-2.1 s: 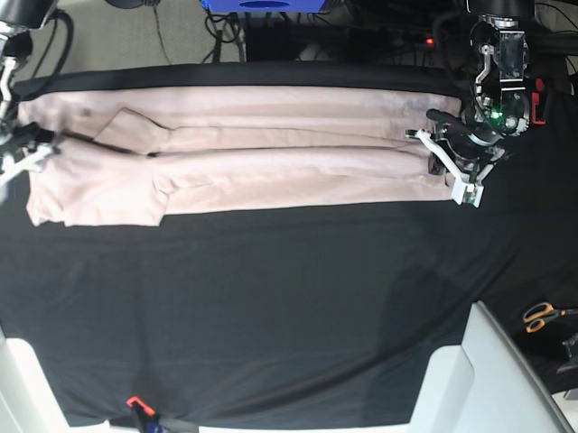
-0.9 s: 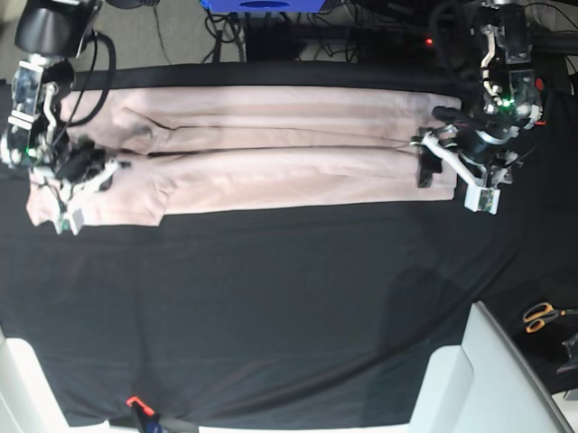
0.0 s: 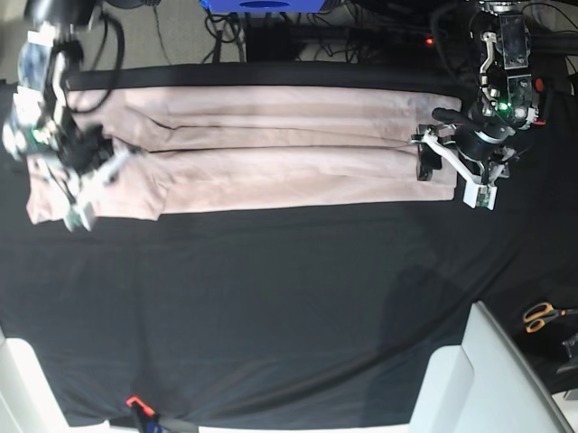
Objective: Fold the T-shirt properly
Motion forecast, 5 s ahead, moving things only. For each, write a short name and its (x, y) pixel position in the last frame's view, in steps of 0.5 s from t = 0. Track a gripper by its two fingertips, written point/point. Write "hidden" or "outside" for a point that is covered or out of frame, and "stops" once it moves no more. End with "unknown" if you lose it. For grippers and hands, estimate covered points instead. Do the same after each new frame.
pink T-shirt: (235, 150) (235, 150) (235, 150) (232, 150) (232, 150) (232, 150) (232, 150) (232, 150) (232, 150) (228, 150) (210, 151)
robot's left gripper: (461, 183)/(423, 179) (460, 173)/(423, 170) (459, 175)/(422, 172) (460, 175)/(423, 172) (460, 175)/(423, 172) (459, 176)/(422, 172) (497, 196)/(450, 191) (475, 162)/(442, 169) (435, 163)/(412, 164) (426, 162)/(424, 162) (362, 171)/(359, 171)
robot's right gripper: (116, 182)/(115, 182) (137, 151)/(136, 151) (99, 181)/(98, 181) (74, 166)/(74, 166) (59, 175)/(59, 174) (44, 151)/(43, 151) (9, 155)/(9, 155) (18, 151)/(18, 151) stops

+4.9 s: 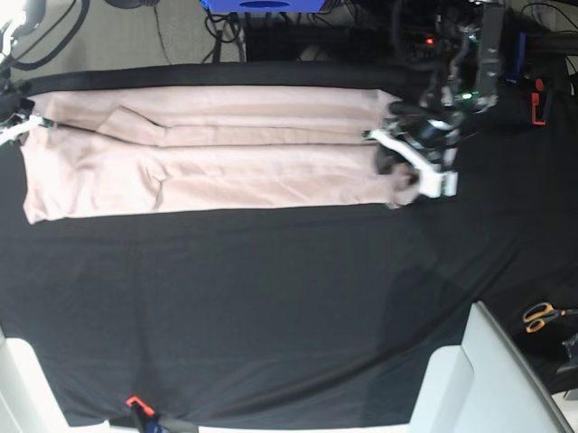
pink T-shirt: (216, 151) (185, 151) (180, 151) (174, 151) (169, 151) stops
robot's left gripper: (381, 171)/(378, 171) (287, 173)/(284, 173) (249, 175)/(246, 175) (228, 165)/(224, 165) (220, 176)/(217, 176) (204, 165)/(194, 163) (190, 169)/(146, 151) (141, 160)/(103, 130) (292, 187)/(283, 183) (462, 125)/(462, 125) (453, 127)/(453, 127)
robot's right gripper: (19, 147)/(18, 146) (19, 147)/(18, 146) (19, 146)/(18, 146) (18, 146)/(18, 146) (19, 147)/(18, 146) (19, 147)/(18, 147) (18, 147)/(17, 147) (18, 147)/(17, 147) (12, 165)/(12, 165) (18, 172)/outside (33, 182)/(20, 155)

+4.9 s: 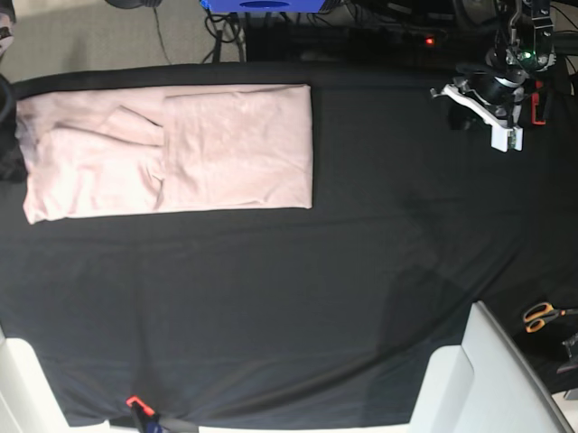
pink T-shirt: (166, 151) (166, 151) (166, 151) (169, 151) (164, 152) (194, 150) (215, 149) (222, 149) (226, 150) stops
robot's left gripper: (455, 127)/(455, 127) (452, 126)/(452, 126) (451, 125)/(451, 125) (448, 124)/(448, 124) (447, 123)/(447, 123) (448, 124)/(448, 124) (448, 124)/(448, 124) (453, 117)/(452, 117) stops
robot's right gripper: (21, 182)/(9, 154) (43, 168)/(27, 145) (58, 173)/(39, 154) (55, 162)/(52, 159) (49, 180)/(46, 179) (127, 179)/(123, 180) (213, 164)/(209, 165) (236, 166)/(231, 167) (262, 164)/(258, 165) (285, 144)/(263, 150) (337, 143)/(316, 153)

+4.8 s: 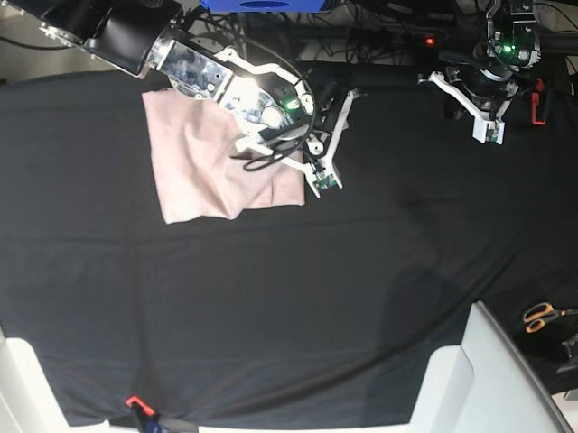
pink T-shirt: (227, 147) (228, 146) (228, 146) (230, 147) (232, 149) (232, 149) (232, 149) (232, 149) (230, 152) (240, 144) (262, 152)
robot's left gripper: (450, 116)/(450, 116) (451, 117)/(451, 117) (451, 116)/(451, 116) (450, 114)/(450, 114) (451, 116)/(451, 116) (439, 138)/(439, 138) (412, 159)/(374, 155) (341, 140)/(305, 128) (286, 156)/(253, 145) (248, 147)/(243, 145) (305, 154)/(299, 151)
robot's right gripper: (326, 131)/(305, 140) (232, 197)/(230, 197) (215, 163)/(215, 164) (271, 202)/(270, 202) (255, 139)/(254, 139) (256, 99)/(256, 99) (177, 142)/(177, 142) (164, 141)/(164, 141) (164, 141)/(164, 141) (108, 148)/(107, 148) (98, 150)/(98, 150)

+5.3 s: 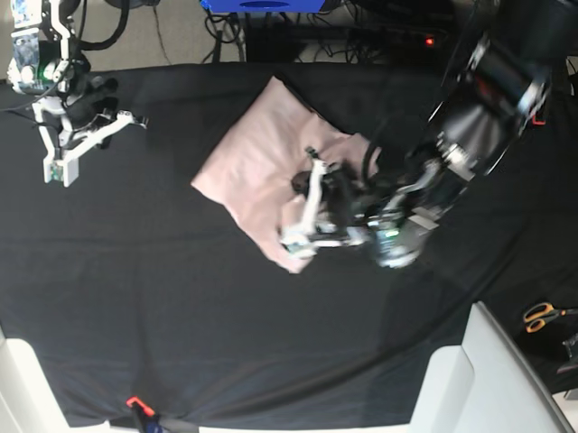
pink T-shirt: (283, 172) (276, 184) (268, 192) (264, 200) (265, 203) (266, 205) (266, 205) (266, 205) (267, 200) stops
robot's left gripper: (302, 188)/(299, 182) (289, 211)/(289, 203) (268, 221)/(269, 214) (259, 223)/(260, 215) (267, 242)/(270, 220) (266, 274)/(274, 226) (243, 327)/(241, 281) (287, 162)/(287, 162) (297, 131)/(297, 130) (315, 140)/(315, 140) (356, 189)/(356, 189)
robot's right gripper: (104, 150)/(104, 149) (109, 148)/(109, 148) (108, 155)/(107, 155) (108, 154)/(107, 154) (108, 154)/(108, 154) (109, 154)/(108, 154) (138, 148)/(137, 148) (115, 141)/(115, 141) (110, 141)/(110, 141) (113, 149)/(112, 149) (156, 163)/(156, 163)

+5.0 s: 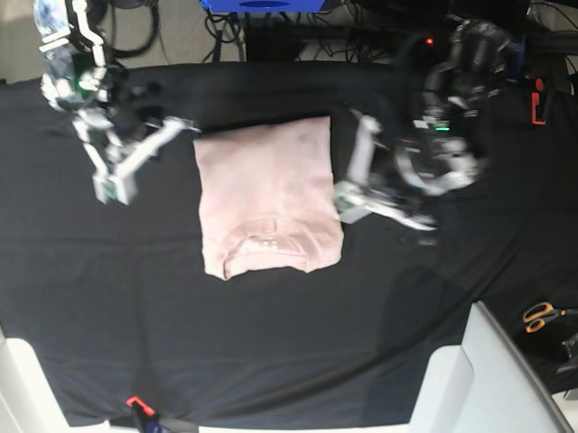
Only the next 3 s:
robot's left gripper: (356, 189)/(356, 189) (509, 115)/(509, 115) (493, 103)/(493, 103) (493, 101)/(493, 101) (492, 99)/(492, 99) (477, 73)/(477, 72) outside
robot's right gripper: (156, 163)/(156, 163) (229, 182)/(229, 182) (213, 164)/(213, 164) (235, 160)/(235, 160) (253, 149)/(253, 149) (218, 91)/(217, 91) (194, 2)/(193, 2)

